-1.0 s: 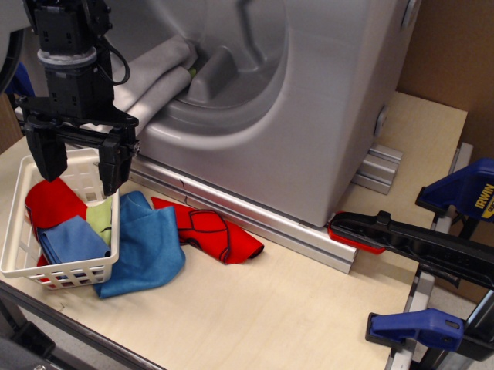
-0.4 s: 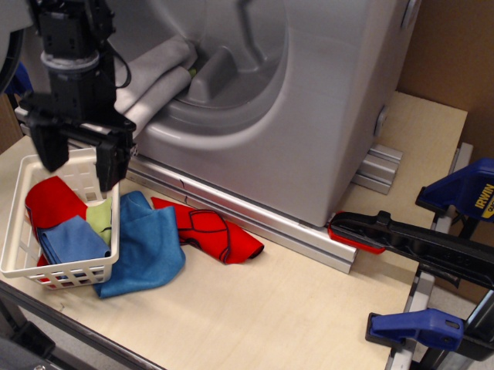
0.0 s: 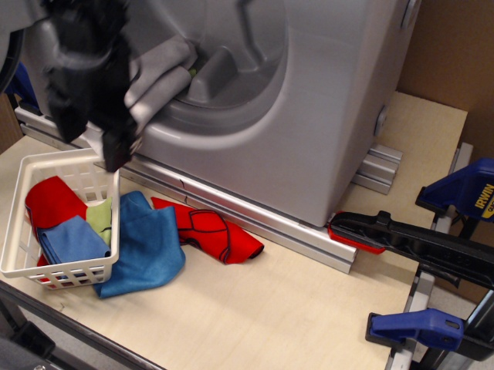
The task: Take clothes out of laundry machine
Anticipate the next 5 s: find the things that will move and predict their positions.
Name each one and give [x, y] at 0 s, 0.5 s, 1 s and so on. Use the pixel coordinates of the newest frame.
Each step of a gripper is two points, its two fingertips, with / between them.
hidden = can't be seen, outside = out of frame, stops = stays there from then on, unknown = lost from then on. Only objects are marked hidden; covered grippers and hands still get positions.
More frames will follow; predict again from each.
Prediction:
light grey cloth: [137, 96] [137, 96] [137, 96] [137, 96] [139, 96] [141, 94] [111, 126] [74, 167] [44, 212] [35, 233] [39, 238]
black robot gripper: [68, 142]/[112, 170] [67, 119]/[109, 149] [77, 97]/[117, 128] [102, 78]/[140, 108] [128, 71]/[158, 95] [155, 81]/[170, 92] [132, 106]/[142, 113] [97, 138]/[105, 143] [65, 182]/[72, 185] [44, 196]/[64, 201] [30, 190]/[71, 198]

